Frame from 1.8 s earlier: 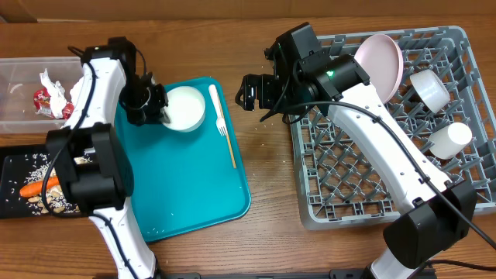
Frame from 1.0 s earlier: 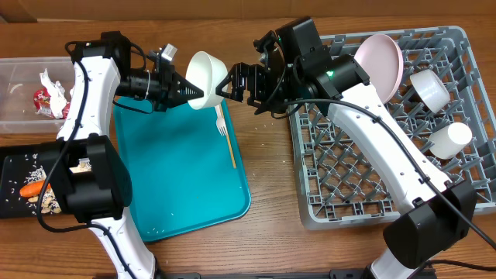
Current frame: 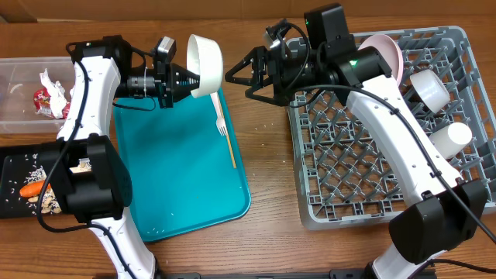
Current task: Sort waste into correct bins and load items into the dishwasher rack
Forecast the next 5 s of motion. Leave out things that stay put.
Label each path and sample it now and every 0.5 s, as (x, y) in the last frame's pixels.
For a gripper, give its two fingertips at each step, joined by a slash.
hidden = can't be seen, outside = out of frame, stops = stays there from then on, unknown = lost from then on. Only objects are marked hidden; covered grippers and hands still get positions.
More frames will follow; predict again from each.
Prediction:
white bowl: (205, 66) (204, 60) (208, 76) (228, 98) (236, 106) (238, 105) (239, 105) (283, 90) (331, 97) (382, 104) (415, 110)
robot's left gripper: (207, 80)/(207, 80) (208, 75)/(208, 75) (205, 92)/(205, 92) (216, 113)/(216, 113) (220, 118)/(220, 118) (220, 117)/(221, 117) (208, 121)/(231, 112) (225, 98)/(242, 90) (215, 95)/(240, 85) (184, 105)/(218, 94) (177, 106)/(212, 96)
robot's right gripper: (228, 79)/(248, 95) (228, 79)/(248, 95) (232, 86)/(259, 100) (228, 101)/(264, 109) (247, 104)/(278, 110) (258, 103)/(266, 105) (266, 108)/(266, 108) (312, 96)/(312, 96) (376, 106)/(376, 106) (420, 104)/(420, 104) (448, 106)/(448, 106)

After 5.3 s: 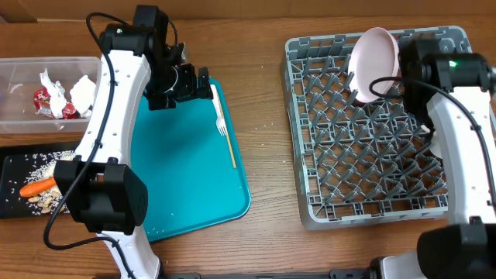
white bowl: (453, 141) (463, 134) (456, 142) (443, 157) (444, 158) (444, 158) (444, 158) (444, 159) (444, 159) (441, 157) (445, 161)
robot's right gripper: (479, 132)/(479, 132) (479, 140)/(479, 141) (470, 148)/(472, 149) (449, 140)/(476, 170) (445, 114)/(469, 151) (474, 128)/(476, 171) (461, 110)/(457, 152) (429, 121)/(436, 133) (432, 143)/(433, 143) (425, 142)/(425, 142) (410, 149)/(410, 149)

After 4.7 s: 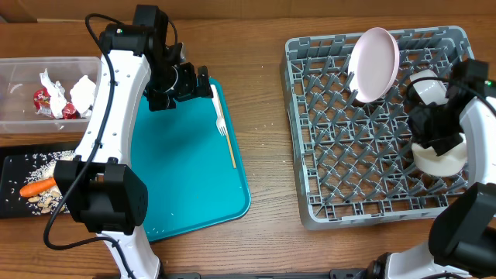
white bowl: (439, 155) (448, 165) (447, 166) (447, 166) (447, 166) (447, 158) (439, 150) (425, 144) (401, 151) (387, 161) (395, 172)
robot's right gripper: (416, 143)/(416, 143) (408, 148)/(409, 148) (425, 134)/(425, 135) (488, 176)/(489, 181) (494, 197)/(494, 200) (474, 180)/(475, 183) (471, 171)/(471, 173) (450, 147)/(450, 149) (420, 132)/(420, 134) (390, 129)/(391, 131) (381, 140)/(381, 140)

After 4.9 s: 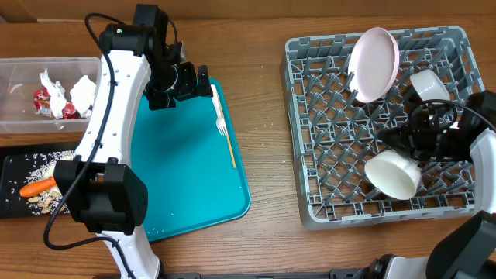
white bowl: (393, 174) (401, 163) (401, 161) (403, 161) (402, 163) (401, 165) (401, 169) (401, 174) (401, 174) (401, 174) (405, 162)
robot's right gripper: (379, 137)/(379, 137) (397, 145)/(397, 145) (414, 145)/(415, 146) (414, 136)/(415, 137) (413, 142)/(413, 142) (419, 138)/(419, 138) (405, 139)/(406, 140) (402, 143)/(403, 145) (421, 130)/(422, 131) (408, 156)/(409, 157) (404, 146)/(406, 148)

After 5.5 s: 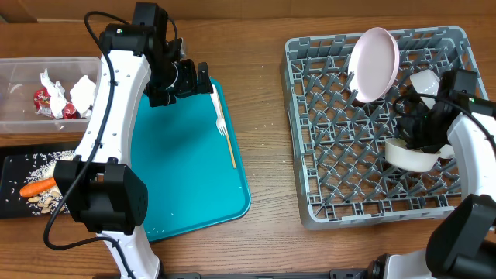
white bowl: (412, 153) (405, 158) (400, 163) (401, 164) (401, 164) (400, 163) (394, 160) (397, 152) (425, 137) hidden (431, 147)
robot's right gripper: (403, 136)/(404, 138) (393, 126)/(395, 129) (392, 128)/(392, 128) (424, 128)/(424, 128) (415, 151)/(446, 189) (391, 172)/(409, 199) (398, 182)/(402, 188) (405, 176)/(405, 176) (438, 154)/(438, 154) (471, 152)/(471, 152) (454, 158)/(454, 159)

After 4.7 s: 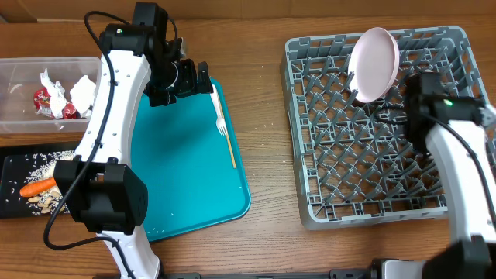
white bowl: hidden (430, 145) (429, 138) (435, 139) (434, 136) (431, 139) (428, 139) stops
robot's right gripper: (465, 154)/(465, 154) (452, 156)/(452, 156) (443, 147)/(443, 147) (456, 150)/(456, 151) (445, 148)/(445, 148) (441, 150)/(441, 150) (454, 150)/(454, 150) (443, 149)/(443, 149) (426, 152)/(428, 154) (366, 122)/(393, 142) (443, 118)/(456, 135)

